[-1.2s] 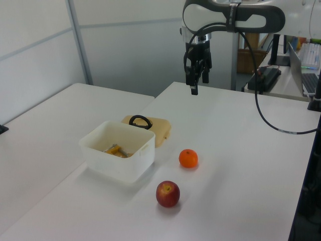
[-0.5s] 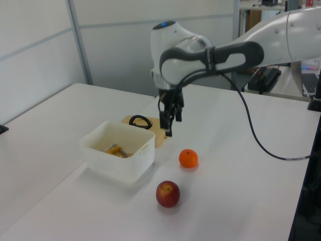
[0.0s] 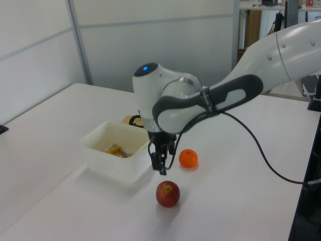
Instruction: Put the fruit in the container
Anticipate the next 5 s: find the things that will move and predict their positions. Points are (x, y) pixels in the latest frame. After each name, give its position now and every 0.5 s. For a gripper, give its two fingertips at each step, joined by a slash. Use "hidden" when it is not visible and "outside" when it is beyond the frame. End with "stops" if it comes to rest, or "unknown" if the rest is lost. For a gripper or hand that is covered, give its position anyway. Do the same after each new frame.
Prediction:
red apple: (168, 194) (170, 192) (169, 194) (154, 160) (148, 130) (140, 138) (139, 148) stops
orange: (188, 158) (188, 158) (188, 158) (188, 158) (188, 158) (188, 158) (188, 158) (188, 158) (188, 158) (191, 157) (181, 133)
gripper: (172, 155)/(163, 173) (172, 179)/(164, 200) (173, 185)/(166, 206) (161, 156)/(150, 173) (158, 121)/(142, 132) (147, 129)/(129, 138) (151, 125)/(134, 136) (176, 128)/(164, 142) (188, 146)/(179, 162) (195, 147)/(188, 164) (188, 140)/(180, 153)

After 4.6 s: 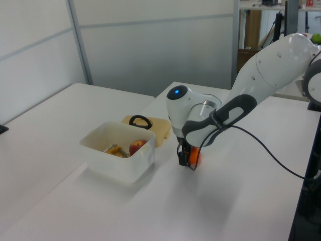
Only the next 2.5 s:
orange: (192, 156) (178, 127) (152, 120) (138, 134) (129, 142) (123, 165)
gripper: (195, 149)/(188, 165) (183, 130)/(173, 141) (156, 114)/(142, 121) (145, 129)/(128, 138) (150, 127)/(133, 138) (178, 116)/(167, 132)

